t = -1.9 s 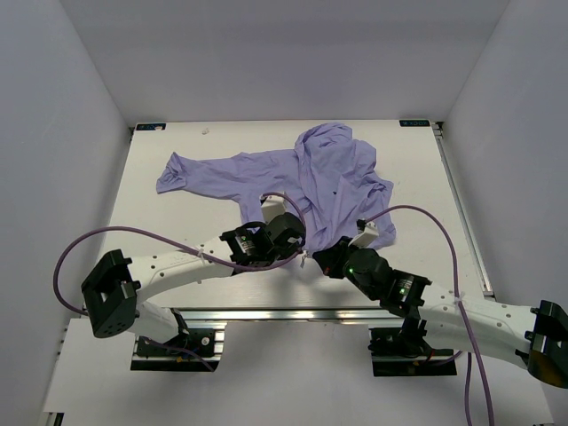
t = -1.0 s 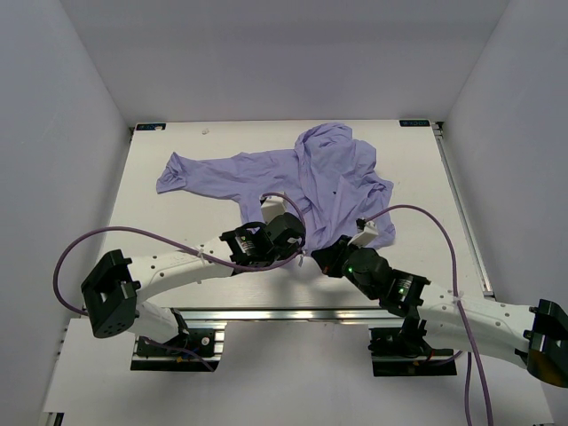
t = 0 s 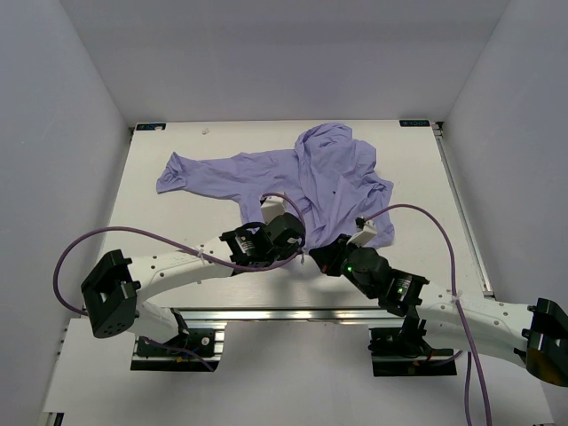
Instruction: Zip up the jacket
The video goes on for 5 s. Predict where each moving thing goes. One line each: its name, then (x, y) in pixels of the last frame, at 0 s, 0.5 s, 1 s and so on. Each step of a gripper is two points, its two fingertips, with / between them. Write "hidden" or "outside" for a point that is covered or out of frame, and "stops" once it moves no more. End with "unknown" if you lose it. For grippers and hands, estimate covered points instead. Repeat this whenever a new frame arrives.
robot's left gripper: (297, 244)/(297, 244) (296, 243)/(296, 243) (289, 256)/(289, 256) (288, 260)/(288, 260) (288, 261)/(288, 261) (286, 262)/(286, 262) (278, 258)/(278, 258) (287, 231)/(287, 231) (288, 221)/(288, 221) stops
robot's right gripper: (311, 251)/(311, 251) (312, 255)/(312, 255) (327, 286)/(327, 286) (316, 286)/(329, 285) (319, 285)/(327, 284) (313, 285)/(321, 284) (310, 281)/(310, 281) (305, 240)/(305, 240) (302, 235)/(302, 235) (304, 231)/(304, 231) (304, 230)/(304, 230)

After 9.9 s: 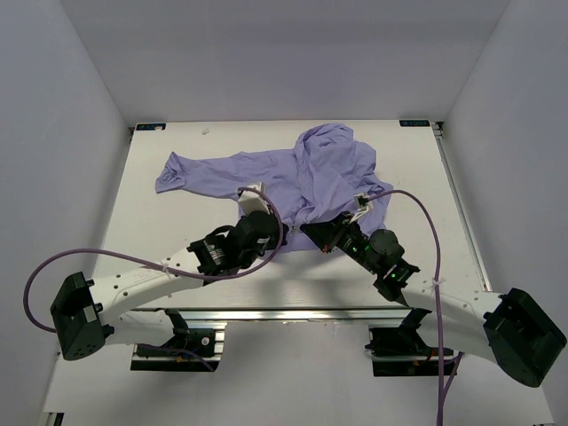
lavender hooded jacket: (297, 184) (297, 184) (297, 186) (296, 188) (296, 191) stops
robot's left gripper: (286, 226)/(286, 226) (291, 233)/(291, 233) (297, 243)/(297, 243) (294, 259)/(294, 259) (294, 268)/(294, 268) (294, 268)/(294, 268) (297, 265)/(297, 265) (289, 275)/(303, 279) (279, 269)/(297, 267) (297, 264)/(306, 264) (301, 263)/(308, 262)
robot's right gripper: (301, 224)/(301, 224) (300, 223)/(300, 223) (299, 226)/(299, 226) (298, 245)/(298, 245) (294, 260)/(296, 259) (296, 261)/(296, 261) (301, 252)/(301, 252) (305, 248)/(305, 248) (310, 250)/(310, 250) stops

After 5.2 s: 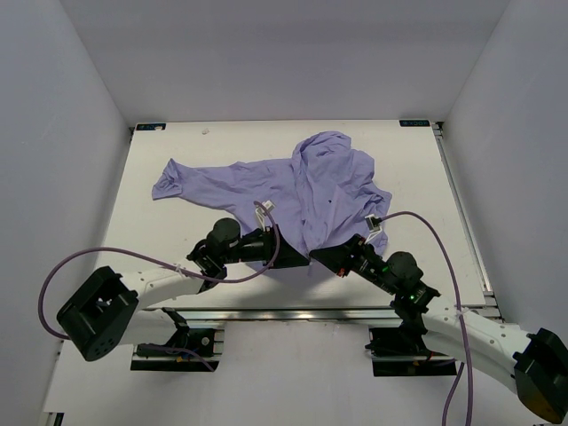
robot's right gripper: (310, 251)/(310, 251) (310, 250)/(310, 250) (312, 251)/(312, 251) (311, 252)/(311, 252) (312, 249)/(312, 249) (313, 249)/(313, 249) (310, 251)/(311, 251) (307, 264)/(314, 262) (306, 279)/(314, 271) (300, 278)/(307, 270) (304, 272)/(304, 272)

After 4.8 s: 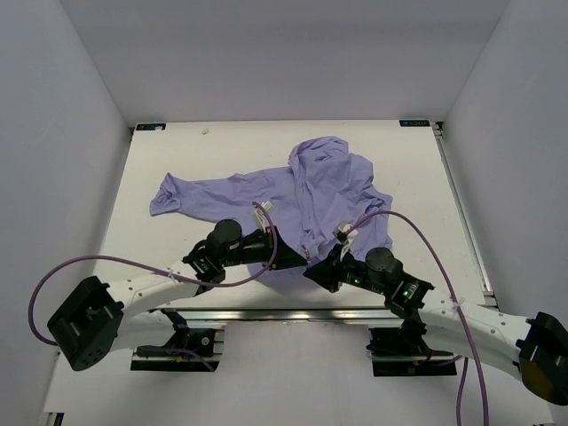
robot's left gripper: (307, 261)/(307, 261) (302, 266)/(302, 266) (298, 279)/(299, 279) (293, 285)/(294, 285) (275, 251)/(295, 261) (274, 235)/(298, 254) (279, 229)/(302, 248) (281, 226)/(302, 244) (290, 234)/(298, 241) (293, 238)/(293, 238) (291, 236)/(291, 236)
robot's right gripper: (303, 272)/(303, 272) (305, 271)/(305, 271) (299, 253)/(299, 253) (292, 253)/(292, 253) (290, 240)/(290, 240) (289, 234)/(289, 234) (285, 228)/(285, 228) (285, 228)/(285, 228) (287, 226)/(287, 226) (285, 224)/(285, 224) (294, 211)/(294, 211)

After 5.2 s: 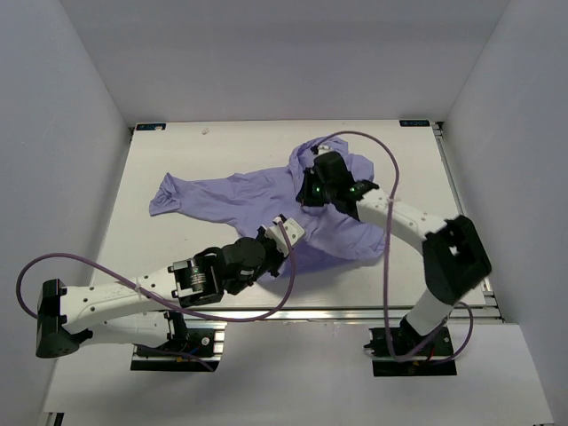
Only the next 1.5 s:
lavender hooded jacket: (298, 206) (297, 200) (296, 192) (297, 188)
robot's left gripper: (292, 241)/(292, 241) (298, 299)/(298, 299) (283, 293)/(305, 311) (219, 233)/(246, 223)
robot's right gripper: (298, 198)/(298, 198) (306, 115)/(306, 115) (308, 116)/(328, 118) (348, 184)/(372, 189)

